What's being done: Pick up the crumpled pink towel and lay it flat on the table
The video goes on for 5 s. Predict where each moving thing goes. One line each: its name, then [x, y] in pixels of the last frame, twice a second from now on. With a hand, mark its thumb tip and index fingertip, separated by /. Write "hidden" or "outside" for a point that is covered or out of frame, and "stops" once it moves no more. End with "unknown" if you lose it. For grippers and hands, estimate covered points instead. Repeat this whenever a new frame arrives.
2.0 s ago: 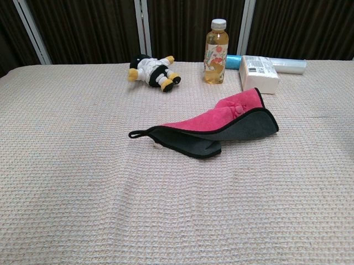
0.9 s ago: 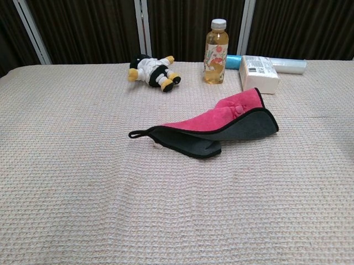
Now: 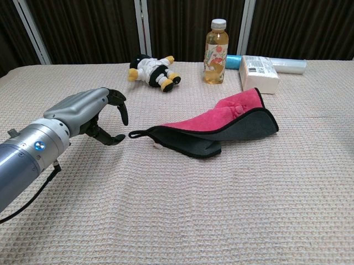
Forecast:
pink towel with dark backing: [220, 126] [220, 126] [220, 126] [221, 119] [233, 105] [253, 86] [261, 90] [267, 92] [274, 94] [276, 98] [277, 92]
left robot hand: [125, 136]/[126, 125] [134, 141]/[134, 133] [137, 133]/[139, 130] [144, 89]/[146, 85] [183, 40]/[187, 35] outside outside outside outside outside outside
right robot hand: outside outside outside outside outside [332, 126]/[328, 78] [308, 139]/[304, 103] [292, 142]/[291, 112] [284, 139]/[289, 112] [278, 142]/[287, 121] [276, 142]/[285, 127]

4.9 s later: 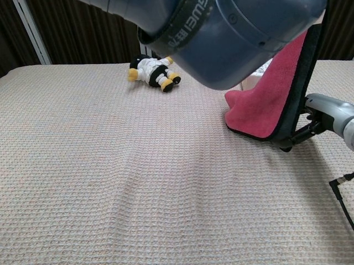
pink towel with dark backing: [278, 93] [276, 87] [274, 83] [269, 81] [263, 77] [259, 70] [261, 67] [264, 61] [258, 62] [240, 64] [228, 52]
right robot hand: [274, 144]/[284, 127] [283, 138]/[289, 127] [289, 134]/[293, 125] [292, 128]/[297, 120] [294, 121]/[300, 113] [302, 98]/[307, 91] [318, 73]/[323, 66] [338, 66]/[342, 58] [333, 44]/[337, 36] [302, 18]/[306, 11] outside

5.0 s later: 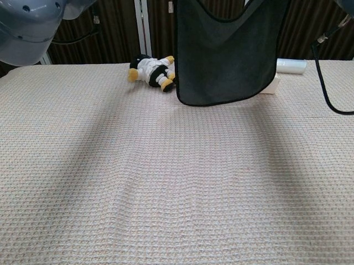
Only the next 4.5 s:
pink towel with dark backing: [228, 52] [231, 65] [232, 94] [233, 107] [234, 120] [234, 129] [236, 144] stops
left robot hand: outside [160, 1]/[164, 0] [141, 60]/[144, 55] [133, 86]/[136, 81] [132, 114]/[134, 110] [132, 138]/[135, 131] [134, 174]/[140, 156] [107, 178]/[125, 137] [29, 149]/[44, 88] outside
right robot hand: outside [280, 22]/[287, 13] [291, 79]/[295, 70] [304, 108]/[305, 97] [310, 135]/[310, 122] [310, 154]/[307, 137] [317, 168]/[301, 130] [334, 170]/[322, 122] outside outside

